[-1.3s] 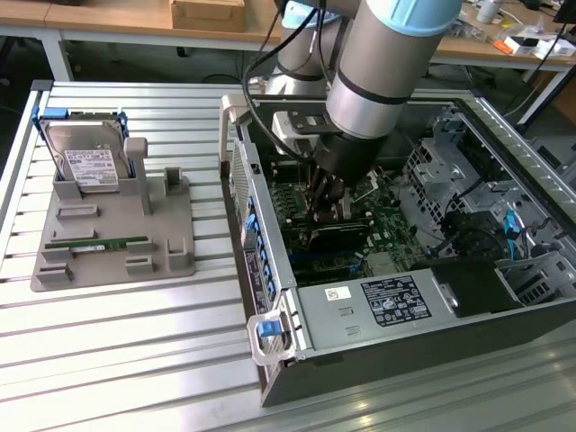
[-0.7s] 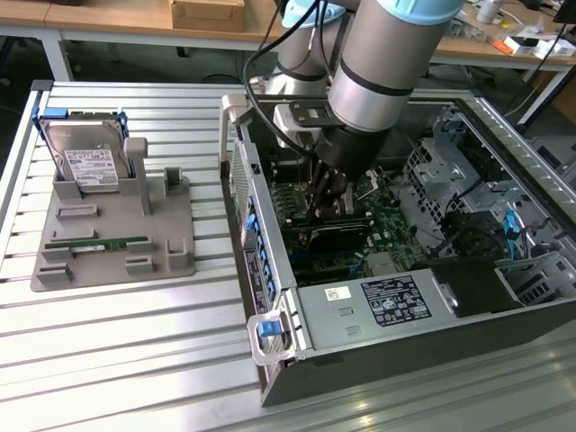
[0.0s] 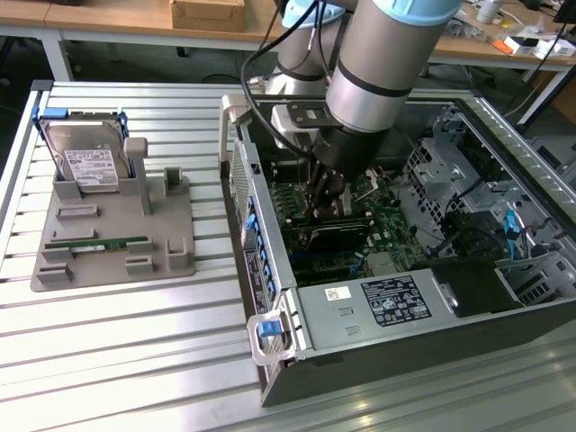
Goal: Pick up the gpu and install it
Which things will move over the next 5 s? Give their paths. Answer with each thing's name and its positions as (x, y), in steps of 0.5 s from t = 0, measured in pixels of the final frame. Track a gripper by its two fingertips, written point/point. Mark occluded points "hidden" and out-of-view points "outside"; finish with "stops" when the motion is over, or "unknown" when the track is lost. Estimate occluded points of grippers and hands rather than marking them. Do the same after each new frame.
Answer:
gripper: (312, 222)/(312, 223) (309, 226)/(309, 226) (308, 228)/(308, 229) (307, 230)/(307, 230) (312, 220)/(312, 221) (334, 219)/(335, 220) (346, 221)/(346, 222) (350, 225)/(350, 225) (352, 226)/(352, 226) (359, 210)/(359, 210) (369, 189)/(369, 190)

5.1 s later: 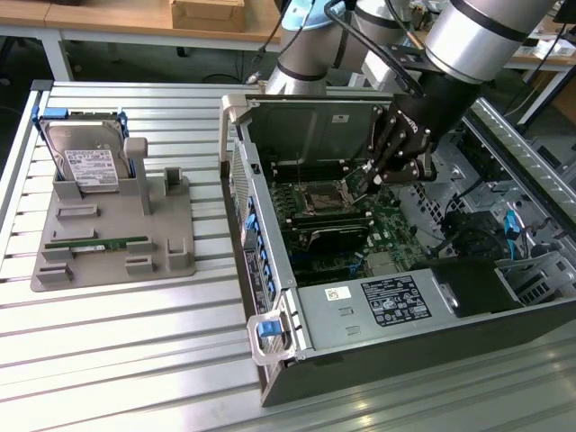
gripper: (370, 187)/(370, 188) (372, 186)/(372, 187) (383, 187)/(383, 187) stops

